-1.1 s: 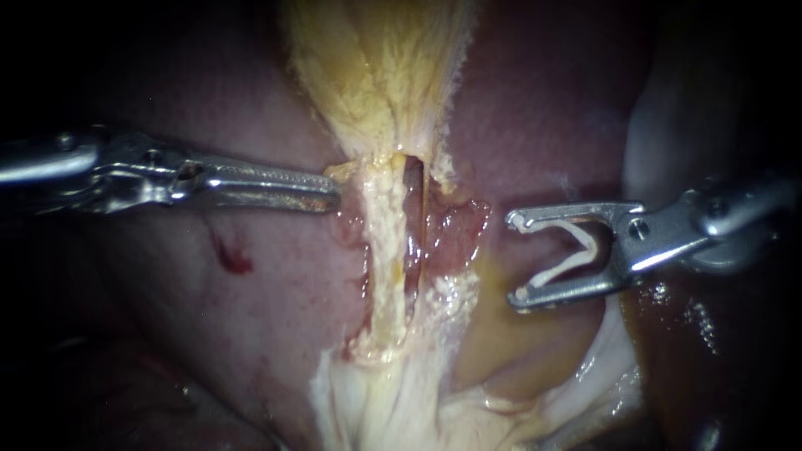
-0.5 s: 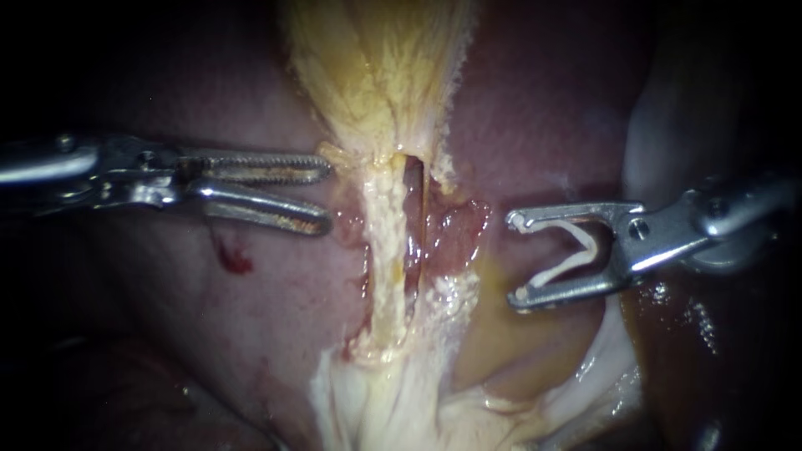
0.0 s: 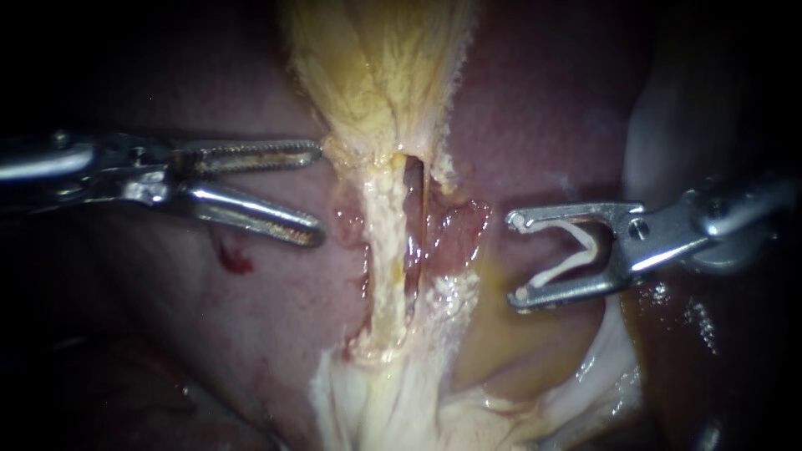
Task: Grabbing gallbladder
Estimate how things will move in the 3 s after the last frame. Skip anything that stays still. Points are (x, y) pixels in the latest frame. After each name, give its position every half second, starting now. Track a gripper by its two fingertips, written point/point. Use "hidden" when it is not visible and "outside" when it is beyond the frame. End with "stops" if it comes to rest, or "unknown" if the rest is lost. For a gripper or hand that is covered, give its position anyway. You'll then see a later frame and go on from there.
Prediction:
left gripper: (321, 152)/(322, 236) (326, 118)/(327, 209) (353, 121)/(366, 219) (375, 131)/(388, 215) (384, 164)/(385, 190) (351, 164)/(350, 176) (309, 154)/(308, 165)

